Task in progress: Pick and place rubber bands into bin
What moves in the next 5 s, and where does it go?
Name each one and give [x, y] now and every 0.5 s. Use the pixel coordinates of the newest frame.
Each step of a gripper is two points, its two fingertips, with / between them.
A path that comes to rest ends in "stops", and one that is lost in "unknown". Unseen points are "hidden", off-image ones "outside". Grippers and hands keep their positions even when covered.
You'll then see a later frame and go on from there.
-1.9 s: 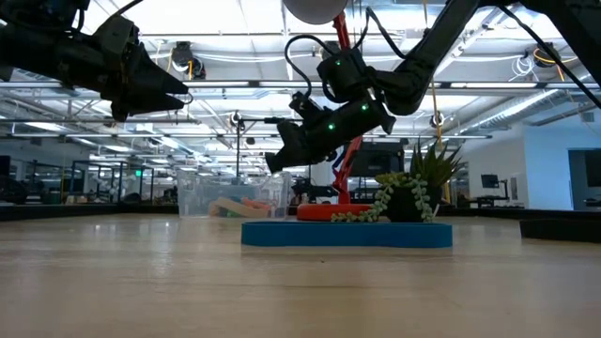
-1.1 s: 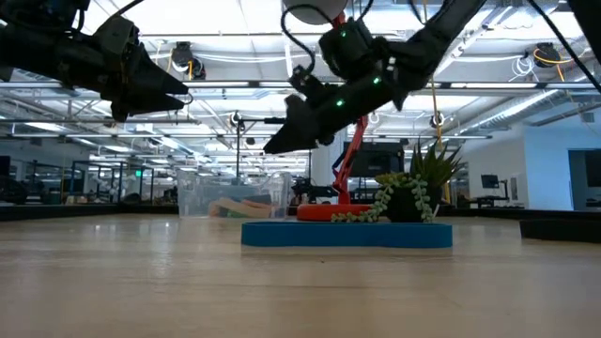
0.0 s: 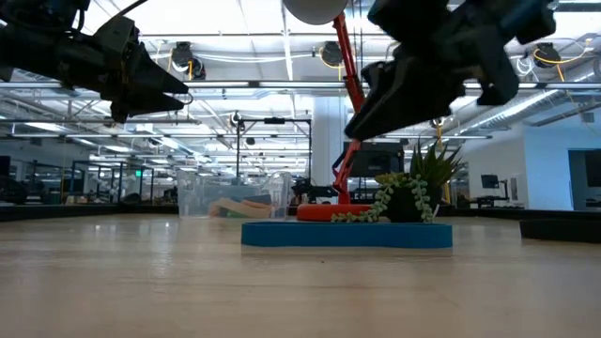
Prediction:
thin blue rubber band: hidden hidden hidden hidden [342, 98] [354, 84] [312, 101] [265, 131] [258, 174] [257, 185] [255, 198]
robot's right gripper: [360, 138]/[352, 135] [361, 228]/[352, 222] [367, 246]/[359, 242] [364, 245]/[364, 245] [345, 115]/[345, 115] [356, 52]/[356, 52] [296, 102]/[296, 102] [263, 119]/[263, 119] [263, 161]/[263, 161] [263, 164]/[265, 163] [255, 155]/[261, 152]

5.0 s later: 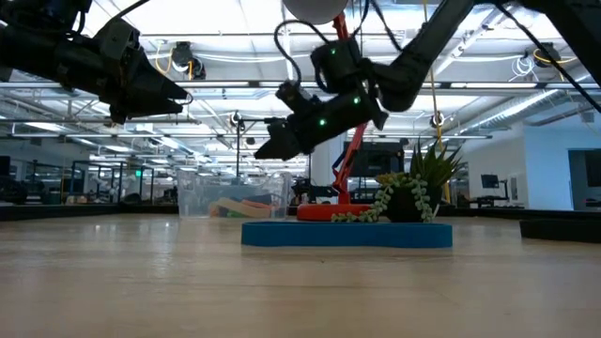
wide blue rubber band: [347, 235] [347, 235] [347, 235] [347, 235] [347, 235] [353, 226] [365, 183] [381, 100] [372, 97] [325, 118] [293, 133]
robot's right gripper: [255, 155]/[261, 152] [295, 133]/[292, 130] [379, 134]/[367, 132] [404, 138]/[389, 139] [408, 218]/[392, 213] [413, 246]/[406, 244] [382, 171]/[382, 171] [389, 48]/[388, 48] [372, 58]/[372, 58] [315, 86]/[315, 86] [274, 103]/[274, 103]

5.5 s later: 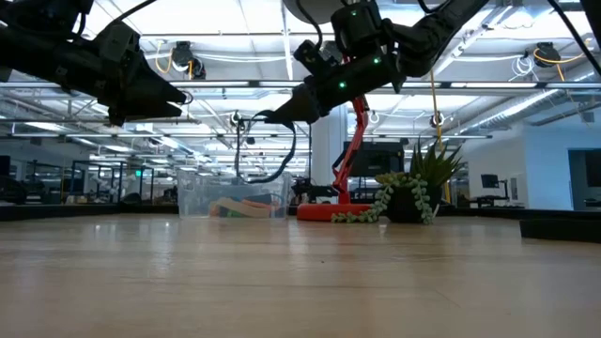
wide blue rubber band: [266, 147] [268, 145] [264, 137] [243, 154] [244, 151] [245, 172] [247, 180] [249, 187] [250, 193] stops
robot's right gripper: [272, 115]/[272, 115] [267, 106]/[267, 106] [264, 105]/[264, 105] [246, 124]/[246, 124] [248, 116]/[248, 116] [254, 143]/[254, 142] [258, 162]/[258, 162] [259, 168]/[260, 165] [268, 140]/[271, 135] [313, 125]/[308, 122] [447, 126]/[436, 130]

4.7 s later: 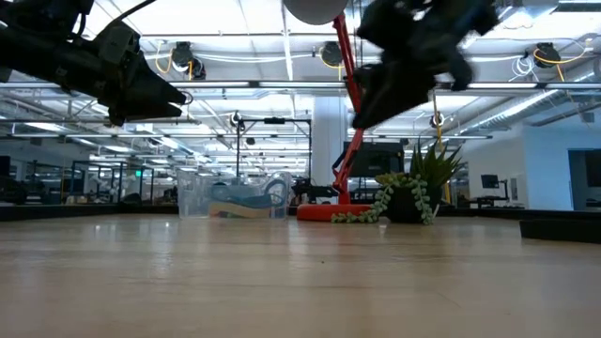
wide black rubber band: [563, 230] [563, 230] [568, 226] [565, 227] [522, 206] [470, 178] [389, 138] [342, 129] [296, 119] [254, 147] [248, 154]
robot's right gripper: [362, 126]/[353, 124] [507, 169]/[493, 171] [560, 230]/[543, 227] [539, 221]/[524, 221] [536, 236]/[535, 236] [417, 138]/[417, 138] [389, 24]/[389, 24] [351, 46]/[351, 46] [286, 84]/[286, 84] [244, 116]/[244, 116] [238, 117]/[238, 117]

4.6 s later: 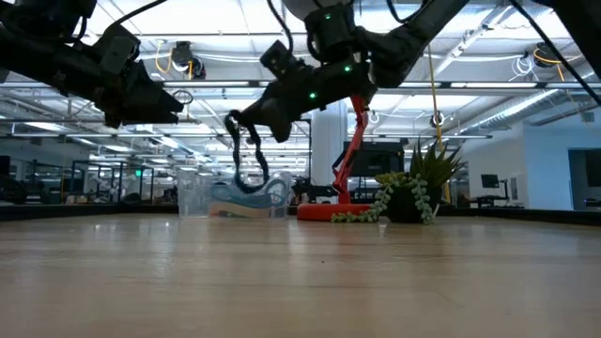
wide black rubber band: [246, 152] [249, 155] [252, 157] [251, 166] [249, 176] [247, 187] [244, 192] stops
robot's left gripper: [179, 119]/[184, 107] [179, 119]/[184, 108] [179, 119]/[184, 108] [179, 119]/[184, 108] [179, 119]/[184, 108] [179, 119]/[184, 108] [179, 119]/[184, 108] [180, 119]/[184, 107] [182, 104]/[186, 90] [169, 86]/[171, 70] [157, 76]/[157, 58]
robot's right gripper: [239, 118]/[239, 118] [238, 113]/[238, 113] [242, 113]/[242, 113] [253, 141]/[253, 141] [254, 171]/[254, 171] [251, 169]/[253, 165] [257, 155]/[260, 152] [284, 134]/[285, 133] [372, 57]/[369, 61] [438, 42]/[431, 49] [453, 61]/[446, 67]

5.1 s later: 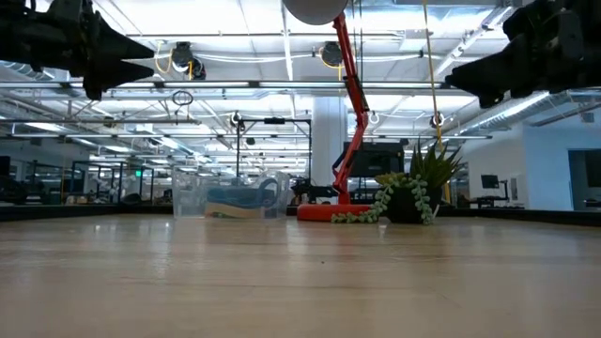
robot's left gripper: [155, 73]/[155, 56] [157, 87]/[158, 71] [157, 108]/[158, 95] [156, 112]/[157, 101] stops
robot's right gripper: [454, 67]/[448, 72] [461, 74]/[455, 78] [461, 77]/[455, 82] [455, 89]/[454, 91] [458, 81]/[456, 84] stops

